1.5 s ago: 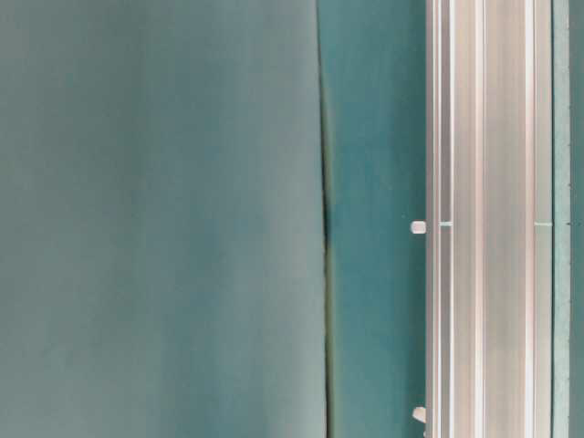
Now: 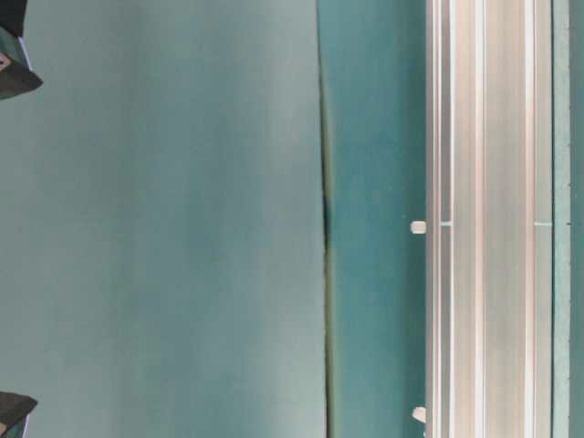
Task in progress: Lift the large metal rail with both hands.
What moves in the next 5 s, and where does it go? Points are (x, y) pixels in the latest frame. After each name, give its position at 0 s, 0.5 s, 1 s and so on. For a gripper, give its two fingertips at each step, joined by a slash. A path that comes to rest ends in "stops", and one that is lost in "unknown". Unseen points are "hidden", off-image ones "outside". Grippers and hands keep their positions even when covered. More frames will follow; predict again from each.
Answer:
large metal rail: (489, 224) (489, 224) (489, 224) (489, 224) (489, 224) (489, 224) (464, 220) (260, 218) (95, 227) (0, 232) (0, 231)
right gripper: outside outside outside (478, 0)/(479, 0) (494, 2)/(502, 0) (497, 0)/(506, 0) (473, 0)/(482, 0) (269, 0)/(278, 0) outside outside outside

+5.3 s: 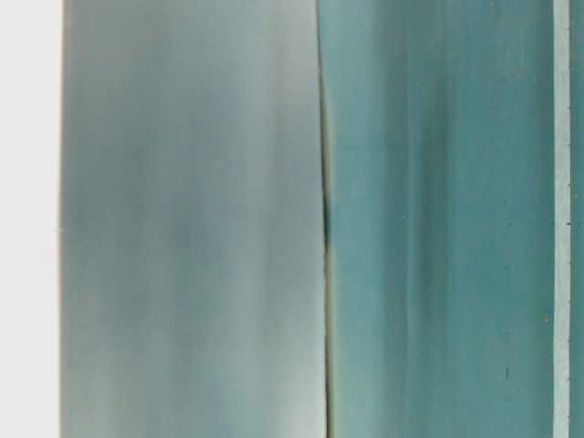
large metal rail: (0, 230) (208, 230) (369, 234) (442, 240) (476, 235) (487, 225) (491, 223) stops
right gripper: outside outside (376, 10)/(386, 0) (448, 16)/(461, 0) (482, 10)/(494, 0) (494, 4)/(505, 0) (498, 3)/(509, 0) (498, 4)/(509, 0) (498, 5)/(509, 0) (495, 13)/(507, 0) (494, 17)/(506, 0)

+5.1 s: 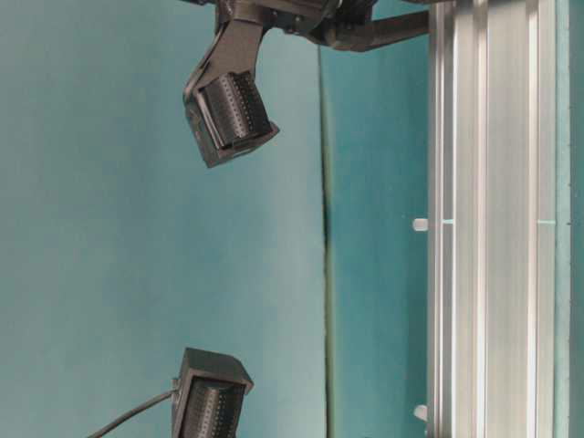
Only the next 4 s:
right gripper: (495, 16)/(506, 0) (495, 14)/(506, 0) (493, 14)/(504, 0) (446, 17)/(465, 0) (300, 33)/(326, 9) (149, 40)/(151, 13) (29, 18)/(25, 2) outside outside

